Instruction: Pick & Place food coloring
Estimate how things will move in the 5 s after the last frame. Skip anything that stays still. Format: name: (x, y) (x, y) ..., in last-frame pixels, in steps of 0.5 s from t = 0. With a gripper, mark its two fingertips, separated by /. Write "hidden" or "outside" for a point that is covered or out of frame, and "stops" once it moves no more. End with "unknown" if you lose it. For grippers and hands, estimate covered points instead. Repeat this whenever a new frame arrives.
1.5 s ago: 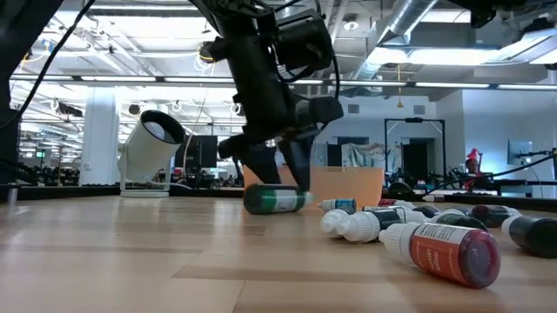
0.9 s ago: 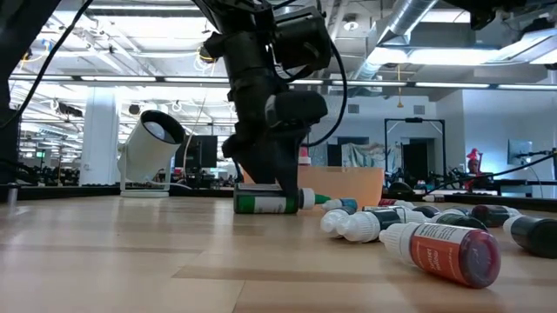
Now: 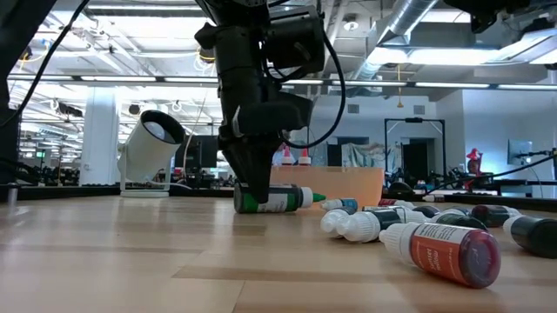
large green food coloring bottle: (277, 198) (259, 199) (241, 199) (230, 199) (230, 199) (229, 199) (227, 199) (226, 199) (252, 181) (300, 145) (324, 115)
robot's left gripper: (256, 202)/(261, 204) (197, 203)/(200, 206) (204, 207)/(210, 211) (226, 207)/(238, 208) (240, 217)/(253, 216) (223, 216)/(234, 216) (222, 216)/(231, 217) (224, 216)/(231, 217) (248, 203)/(254, 203) (309, 157)/(315, 154) (333, 117)/(340, 122)

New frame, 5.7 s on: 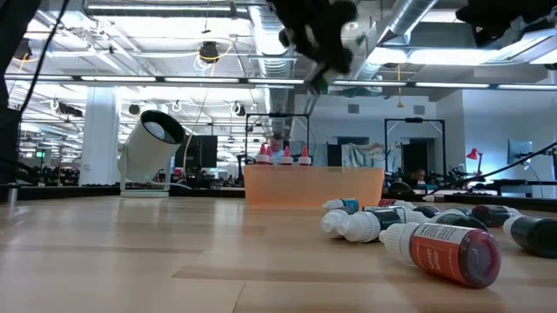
large green food coloring bottle: (331, 67) (302, 85) (273, 104) (260, 122) (258, 141) (255, 159) (255, 164) (254, 166) (254, 167) hidden hidden
robot's left gripper: (339, 69)/(347, 71) (315, 76)/(324, 75) (271, 103)/(279, 101) (268, 123)/(277, 121) (269, 149)/(277, 148) (261, 155)/(271, 154) (258, 157)/(268, 155) (257, 156)/(269, 155) (263, 157)/(274, 156) (268, 156)/(280, 159) (258, 160)/(271, 165)
robot's right gripper: (470, 5)/(458, 15) (455, 21)/(447, 29) (408, 27)/(407, 31) (339, 75)/(340, 77) (328, 81)/(330, 82) (328, 81)/(330, 82) (328, 80)/(330, 82) (327, 79)/(329, 81) (327, 79)/(329, 81) (328, 84)/(330, 86) (330, 91)/(332, 93)

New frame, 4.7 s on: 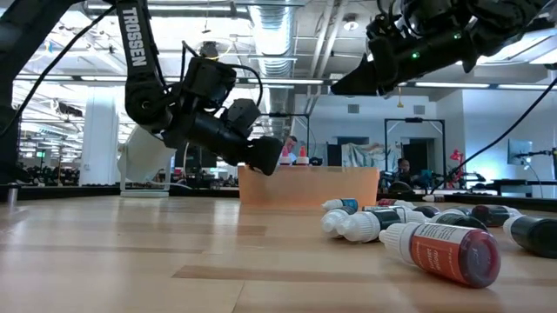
robot's left gripper: (262, 160)/(275, 164) (256, 159)/(269, 164) (253, 158)/(267, 163) (248, 142)/(262, 149) (241, 102)/(256, 109) (250, 48)/(262, 54) (271, 60)/(263, 50) (262, 94)/(262, 90) (261, 96)/(262, 93) (263, 92)/(264, 88) (265, 89)/(268, 85)
robot's right gripper: (330, 90)/(332, 91) (330, 91)/(332, 92) (330, 91)/(332, 93) (330, 91)/(331, 93) (331, 94)/(332, 96) (352, 116)/(348, 118) (362, 109)/(356, 113) (382, 142)/(383, 146) (387, 150)/(389, 149) (442, 143)/(449, 141) (438, 171)/(446, 171)

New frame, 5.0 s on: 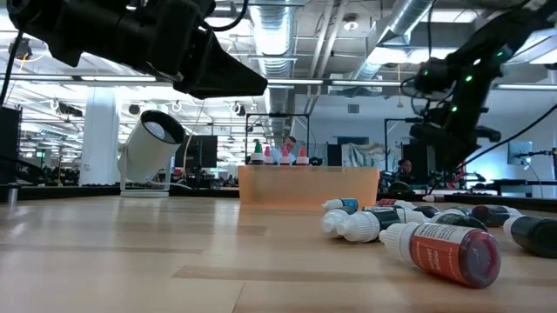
robot's left gripper: (265, 89)/(268, 85) (264, 95)/(266, 91) (261, 103)/(263, 100) (261, 102)/(263, 100) (262, 102)/(263, 99) (262, 102)/(263, 99) (262, 102)/(263, 99) (262, 102)/(263, 99) (262, 102)/(263, 98) (260, 107)/(260, 102) (259, 111)/(259, 107)
robot's right gripper: (438, 171)/(446, 171) (407, 165)/(419, 165) (415, 183)/(431, 180) (419, 184)/(433, 183) (421, 184)/(431, 184) (413, 176)/(421, 179) (409, 176)/(417, 178) (422, 179)/(429, 180) (428, 182)/(428, 182) (432, 193)/(432, 193) (433, 202)/(433, 202)

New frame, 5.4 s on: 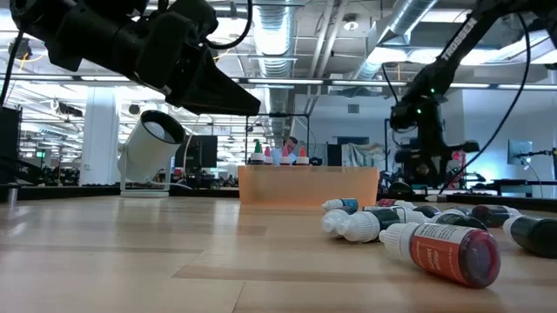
small dark bottle with white cap: (436, 198) (436, 198) (428, 197) (410, 196) (399, 197) (396, 197) (396, 197) (397, 197) (391, 174) (379, 134) hidden
robot's left gripper: (260, 111)/(261, 106) (260, 112)/(261, 108) (260, 112)/(261, 108) (260, 111)/(262, 107) (260, 109)/(263, 104) (261, 108)/(263, 103) (262, 105)/(265, 99) (264, 100)/(267, 93) (267, 92)/(270, 83) (266, 88)/(272, 79) (263, 76)/(272, 68)
robot's right gripper: (439, 183)/(439, 183) (443, 202)/(443, 202) (436, 200)/(436, 200) (412, 190)/(412, 190) (390, 188)/(395, 188) (391, 189)/(407, 188) (396, 200)/(409, 199) (401, 201)/(406, 201) (394, 195)/(399, 195) (373, 136)/(377, 137) (356, 63)/(359, 65)

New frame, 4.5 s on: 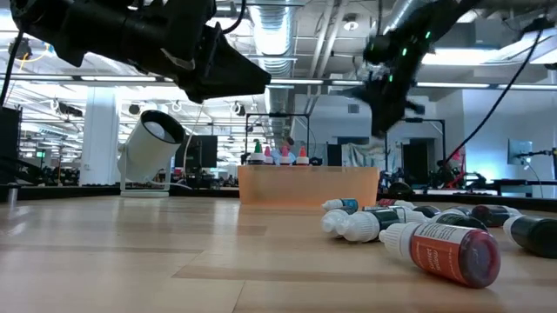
robot's left gripper: (266, 88)/(272, 79) (263, 76)/(272, 68) (259, 78)/(270, 71) (258, 84)/(269, 78) (258, 84)/(269, 79) (258, 85)/(269, 78) (271, 102)/(278, 92) (292, 104)/(296, 99) (347, 160)/(354, 160) (347, 198)/(356, 201) (341, 209)/(349, 212)
robot's right gripper: (373, 136)/(377, 137) (356, 63)/(359, 65) (355, 64)/(357, 66) (339, 123)/(342, 125) (326, 138)/(330, 141) (333, 145)/(339, 149) (332, 104)/(340, 112) (371, 79)/(375, 85) (390, 83)/(392, 85) (391, 77)/(394, 80) (391, 77)/(393, 80)

